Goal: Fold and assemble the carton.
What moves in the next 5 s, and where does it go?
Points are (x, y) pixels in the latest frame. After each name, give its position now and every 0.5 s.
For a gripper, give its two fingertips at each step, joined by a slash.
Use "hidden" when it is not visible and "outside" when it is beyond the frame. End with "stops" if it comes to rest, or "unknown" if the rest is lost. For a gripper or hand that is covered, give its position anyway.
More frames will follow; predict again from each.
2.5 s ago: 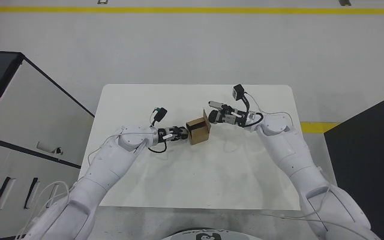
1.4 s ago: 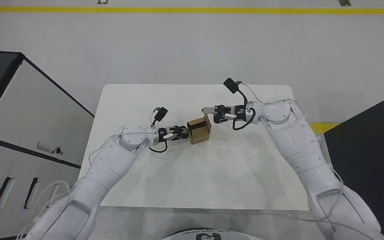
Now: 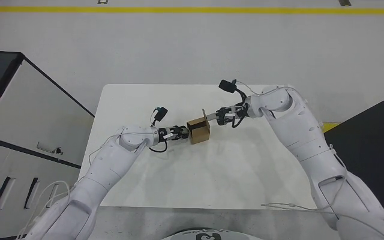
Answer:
robot's right gripper: (207, 119)/(220, 120) (202, 122)/(211, 121) (199, 125)/(207, 122) (195, 125)/(204, 121) (194, 127)/(204, 121) (197, 125)/(202, 121) (196, 125)/(201, 121) (194, 125)/(208, 115) (198, 123)/(205, 118) stops

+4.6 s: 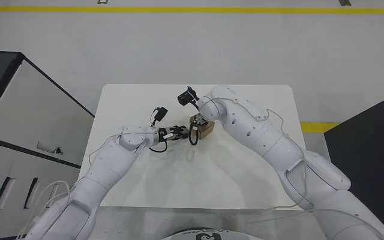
robot's right gripper: (197, 125)/(205, 119) (197, 125)/(204, 120) (195, 127)/(205, 120) (193, 128)/(206, 119) (195, 121)/(199, 119) (198, 123)/(199, 123) (198, 125)/(198, 125) (197, 125)/(197, 125) (197, 125)/(197, 125) (196, 125)/(197, 125) (188, 121)/(206, 119)

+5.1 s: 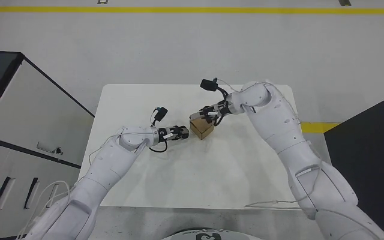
robot's left gripper: (189, 131)/(189, 131) (189, 131)/(189, 131) (186, 133)/(192, 129) (179, 131)/(194, 132) (181, 123)/(199, 137) (186, 121)/(204, 143) (186, 119)/(205, 141) (187, 116)/(207, 138) (189, 116)/(207, 137) (195, 119)/(205, 130) (192, 118)/(199, 133)
robot's right gripper: (190, 118)/(209, 118) (238, 119)/(239, 126) (252, 122)/(248, 130) stops

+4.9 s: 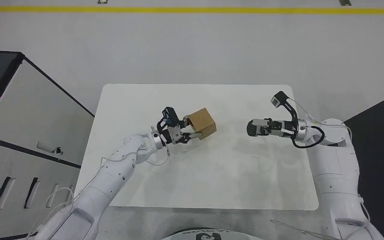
brown cardboard carton: (202, 124) (195, 117) (189, 112) (190, 112) (191, 116) (193, 127) (200, 115) (195, 102) (193, 96) (191, 90) (190, 89)
robot's left gripper: (194, 118)/(202, 132) (189, 117)/(196, 134) (177, 100)/(184, 125) (177, 97)/(184, 126) (181, 103)/(185, 134) (182, 110)/(189, 144) (187, 103)/(196, 137) (181, 94)/(182, 117) (184, 98)/(177, 96) (187, 101)/(171, 85) (192, 109)/(170, 83)

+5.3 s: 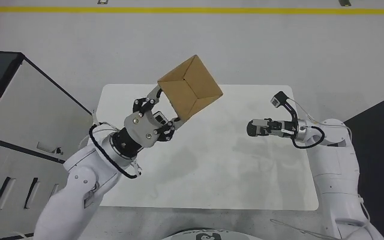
brown cardboard carton: (190, 88) (185, 81) (190, 83) (188, 83) (191, 79) (208, 102) (206, 113) (206, 117) (210, 113) (213, 109) (213, 110)
robot's left gripper: (193, 112)/(169, 83) (187, 108)/(165, 79) (189, 103)/(166, 77) (186, 100)/(168, 76) (188, 94)/(175, 71) (204, 117)/(186, 91) (204, 127)/(183, 100) (209, 131)/(189, 102) (205, 109)/(192, 103) (201, 99)/(203, 115) (201, 100)/(205, 127)

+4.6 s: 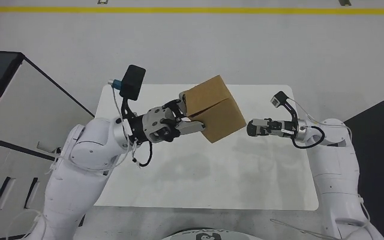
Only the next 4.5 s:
brown cardboard carton: (214, 109) (213, 110) (212, 112) (216, 98) (214, 95) (213, 91) (210, 95) (208, 102) (206, 107) (205, 112)
robot's left gripper: (202, 100)/(205, 123) (199, 98)/(204, 128) (200, 94)/(207, 131) (207, 87)/(208, 115) (206, 93)/(205, 110) (206, 97)/(201, 97) (200, 92)/(200, 106) (196, 86)/(203, 115) (194, 84)/(204, 115) (198, 97)/(203, 125)

